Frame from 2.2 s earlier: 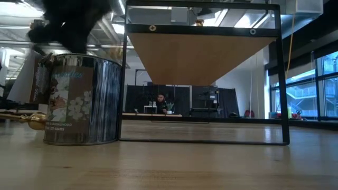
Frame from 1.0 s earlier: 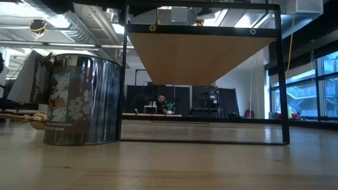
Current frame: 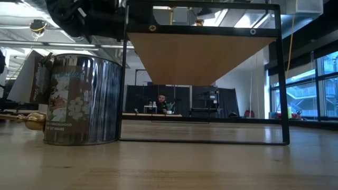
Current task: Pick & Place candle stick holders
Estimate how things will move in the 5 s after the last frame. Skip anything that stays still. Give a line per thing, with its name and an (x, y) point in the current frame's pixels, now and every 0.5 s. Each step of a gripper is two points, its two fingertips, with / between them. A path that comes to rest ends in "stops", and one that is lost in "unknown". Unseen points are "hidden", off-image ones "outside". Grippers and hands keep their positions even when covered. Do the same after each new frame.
robot's left gripper: (175, 35)/(176, 35) (176, 35)/(177, 34) (176, 38)/(177, 37) (176, 39)/(177, 37) (176, 38)/(177, 35) (176, 39)/(178, 33) (175, 39)/(177, 34) (175, 38)/(178, 28) (170, 26)/(173, 14) (150, 38)/(153, 26) (139, 5)/outside

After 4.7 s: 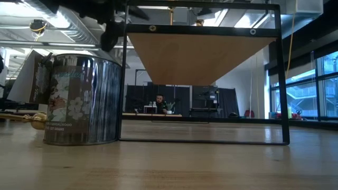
silver candle tin with floral label: (83, 99) (83, 99) (83, 99) (83, 99) (83, 99) (83, 99) (83, 99) (69, 99) (51, 98) (41, 97) (35, 97)
robot's left gripper: (146, 33)/(149, 19) outside outside outside (90, 10)/outside (72, 33)/(72, 33) (85, 46)/(85, 45) (69, 60)/(69, 60) (43, 67)/(43, 67) (36, 39)/(36, 39) outside

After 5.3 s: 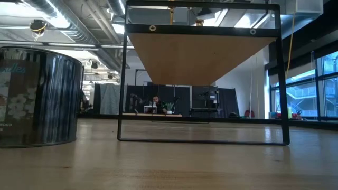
silver candle tin with floral label: (32, 97) (32, 97) (32, 97) (33, 97) (35, 96) (29, 92) (21, 90) (20, 90) (20, 90) (37, 90) (57, 92)
robot's left gripper: outside outside outside (35, 78)/(35, 78) (61, 103)/(61, 103) (64, 76)/(64, 76) outside (60, 68)/(60, 68) (12, 66)/(12, 66) outside outside
robot's right gripper: outside outside outside outside outside outside outside outside outside outside outside/(315, 61)

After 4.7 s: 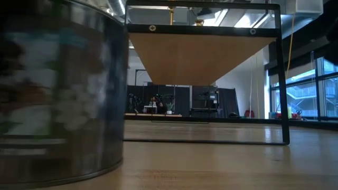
silver candle tin with floral label: (49, 91) (69, 89) (100, 83) (112, 80) (112, 80) (112, 80) (112, 80) (165, 91) (185, 88) (166, 79) (185, 77)
robot's left gripper: outside outside (102, 77)/(102, 77) (78, 66)/(78, 66) (55, 77)/(55, 76) (63, 77)/(64, 77) outside (84, 77)/(84, 77) (122, 82)/(122, 82) (76, 94)/(76, 94) (75, 125)/(75, 125)
robot's right gripper: outside/(322, 56) outside/(315, 61) outside/(309, 53) outside/(303, 79) (231, 24)/(228, 72) outside/(229, 80) (228, 6)/(208, 87) (213, 34)/(205, 97) (174, 96)/(188, 136) (140, 80)/(170, 124) (161, 71)/(180, 131)

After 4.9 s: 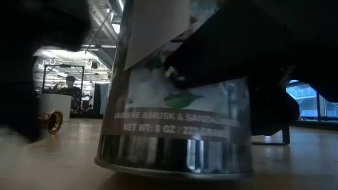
silver candle tin with floral label: (178, 77) (212, 77) (197, 77) (192, 71) (192, 71) (247, 61) (248, 54) (248, 50) hidden hidden hidden
robot's left gripper: (33, 136)/(33, 136) (140, 78)/(140, 77) (130, 87)/(130, 87) (113, 117)/(113, 117) (89, 115)/(89, 115) (163, 102)/(163, 102) (154, 101)/(154, 100) (127, 106)/(127, 105) (60, 37)/(60, 37) (62, 31)/(62, 31) (28, 32)/(28, 32)
robot's right gripper: (159, 72)/(179, 131) (165, 68)/(181, 132) (155, 99)/(179, 145) (147, 87)/(173, 141) (148, 85)/(173, 140) (148, 73)/(172, 139) (151, 80)/(171, 139) outside/(141, 79) outside outside outside

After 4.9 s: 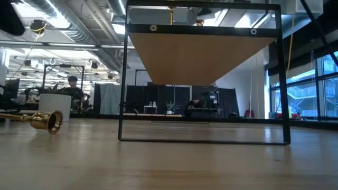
silver candle tin with floral label: hidden hidden hidden hidden hidden hidden (225, 5) (223, 24) (219, 39) (216, 41) (211, 43)
robot's left gripper: (22, 34)/(22, 34) (62, 25)/(62, 25) (82, 46)/(82, 46) (104, 58)/(104, 58) (120, 54)/(120, 54) (117, 44)/(117, 44) (111, 54)/(111, 54) (110, 57)/(110, 57) (111, 57)/(111, 56) (112, 54)/(112, 54) (116, 48)/(116, 48)
robot's right gripper: outside outside outside outside outside outside outside/(199, 21) (203, 34)/(198, 48) (198, 50)/(194, 64) (197, 48)/(194, 64) (196, 50)/(195, 67)

